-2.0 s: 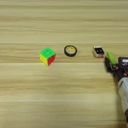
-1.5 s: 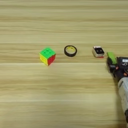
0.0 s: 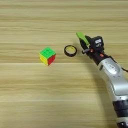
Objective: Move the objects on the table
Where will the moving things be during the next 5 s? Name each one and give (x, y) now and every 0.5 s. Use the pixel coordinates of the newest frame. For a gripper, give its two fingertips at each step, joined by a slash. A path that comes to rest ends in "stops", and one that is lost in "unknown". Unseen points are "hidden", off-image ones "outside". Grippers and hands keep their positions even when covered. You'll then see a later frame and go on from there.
green rectangular block: (83, 39) (54, 47) (50, 51) (49, 53) stops
black robot gripper: (80, 39)/(85, 36) (50, 47)/(55, 44) (47, 51)/(52, 47) (45, 54)/(52, 48) (44, 51)/(56, 43) (60, 43)/(76, 38) (63, 45)/(79, 41) (63, 48)/(79, 44) (64, 49)/(78, 45) (63, 50)/(78, 46) (63, 50)/(77, 46)

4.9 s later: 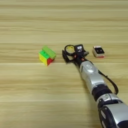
black tape roll: (71, 50) (71, 50) (70, 56) (70, 62) (69, 68) stops
black robot gripper: (62, 50)/(77, 46) (64, 50)/(76, 46) (63, 56)/(75, 52) (62, 62)/(75, 57) (61, 68)/(74, 63) (60, 66)/(76, 60) (71, 55)/(89, 51) (84, 47)/(103, 47) (89, 48)/(108, 48) (90, 49)/(108, 49) (91, 50)/(106, 50)

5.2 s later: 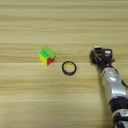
silver cube with black top: (99, 52) (99, 52) (90, 53) (80, 56) (70, 63) (70, 64) (70, 66) stops
black robot gripper: (92, 50)/(105, 50) (94, 50)/(103, 49) (85, 51)/(95, 50) (74, 55)/(85, 53) (64, 62)/(75, 59) (65, 59)/(79, 56) (67, 57)/(83, 53) (85, 44)/(105, 42) (102, 43)/(121, 44) (106, 47)/(124, 48) (105, 48)/(123, 49)

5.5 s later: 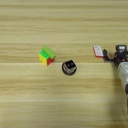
small red and white box: (98, 52) (96, 51) (93, 50) (90, 50) (90, 50) (90, 50) (90, 50) (90, 50) (89, 50) (89, 52) (88, 57)
black robot gripper: (104, 49)/(122, 50) (101, 47)/(119, 47) (98, 45)/(115, 45) (95, 43)/(112, 42) (90, 39)/(108, 38) (84, 45)/(100, 43) (83, 48)/(100, 46) (82, 49)/(98, 47) (84, 50)/(94, 48) (86, 52)/(94, 51) (84, 58)/(92, 56)

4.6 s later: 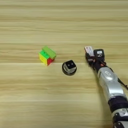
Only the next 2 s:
small red and white box: (89, 52) (87, 58) (86, 65) stops
black robot gripper: (86, 53)/(94, 52) (84, 59)/(92, 58) (81, 66)/(90, 64) (79, 60)/(93, 58) (78, 57)/(95, 55)

